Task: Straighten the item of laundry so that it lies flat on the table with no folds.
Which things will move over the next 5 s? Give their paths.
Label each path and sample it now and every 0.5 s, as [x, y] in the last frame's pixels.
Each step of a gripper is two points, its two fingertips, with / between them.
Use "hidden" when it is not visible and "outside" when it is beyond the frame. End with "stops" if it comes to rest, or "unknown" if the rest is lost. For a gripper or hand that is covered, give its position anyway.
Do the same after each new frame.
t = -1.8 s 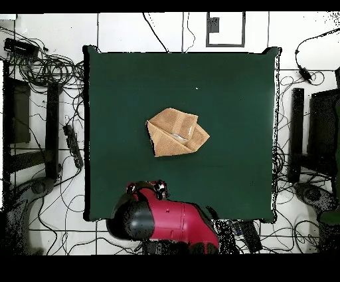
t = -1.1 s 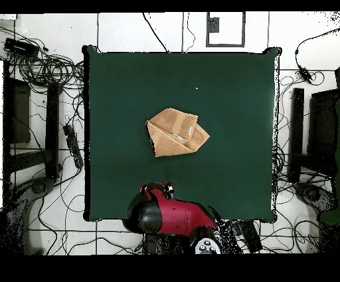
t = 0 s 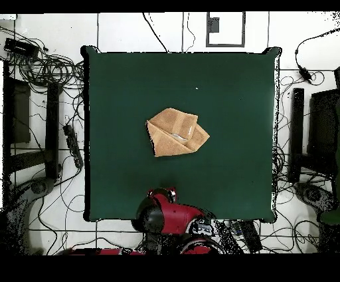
black robot gripper: [157, 192]/[171, 191] [159, 193]/[172, 192] [160, 192]/[172, 192] [163, 190]/[175, 190] [168, 186]/[181, 186] [173, 176]/[185, 176] [178, 170]/[190, 171] [180, 163]/[193, 164] [181, 155]/[194, 156] [185, 149]/[198, 150] [187, 145]/[199, 146]

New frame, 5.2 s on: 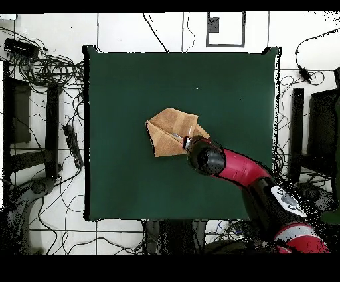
black robot gripper: [188, 143]/[200, 144] [185, 141]/[197, 141] [184, 139]/[196, 139] [184, 138]/[194, 138] [183, 137]/[193, 137] [180, 137]/[190, 136] [174, 136]/[185, 135] [170, 136]/[181, 135] [170, 136]/[181, 135] [173, 138]/[183, 137] [177, 142]/[187, 141]

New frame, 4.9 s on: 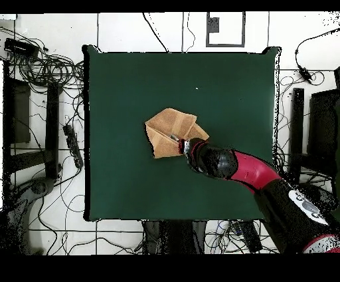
black robot gripper: [177, 141]/[187, 140] [176, 148]/[186, 147] [176, 152]/[186, 151] [176, 152]/[186, 151] [176, 153]/[186, 151] [175, 153]/[185, 151] [173, 153]/[183, 151] [172, 152]/[182, 151] [172, 148]/[182, 147] [172, 146]/[182, 145] [169, 148]/[179, 147]

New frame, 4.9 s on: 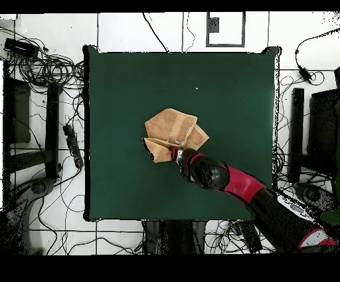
black robot gripper: [169, 148]/[179, 147] [168, 148]/[178, 147] [167, 146]/[178, 145] [161, 139]/[172, 140] [155, 135]/[167, 135] [151, 133]/[164, 131] [158, 135]/[171, 134] [176, 146]/[188, 145] [181, 151]/[192, 150] stops

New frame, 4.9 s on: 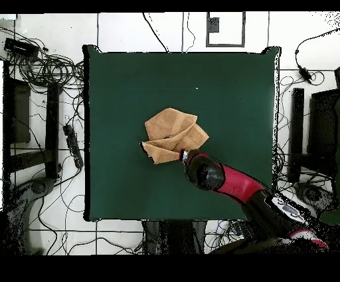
tan towel: [173, 136] [172, 136] [167, 138] [165, 139] stops
black robot gripper: [181, 151]/[191, 150] [177, 153]/[188, 152] [164, 155]/[175, 155] [156, 156]/[167, 157] [156, 156]/[166, 157] [156, 157]/[167, 158] [157, 158]/[167, 159] [155, 157]/[165, 160] [150, 157]/[160, 160] [143, 156]/[153, 161] [134, 157]/[143, 162]

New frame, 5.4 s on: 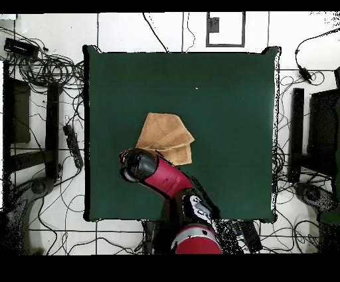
black robot gripper: [125, 161]/[134, 165] [123, 171]/[132, 176] [126, 173]/[135, 178] [127, 175]/[137, 179] [131, 176]/[140, 181] [137, 177]/[147, 182] [148, 173]/[158, 178] [162, 161]/[171, 168] [175, 148]/[183, 156] [173, 145]/[181, 153] [173, 144]/[180, 152]

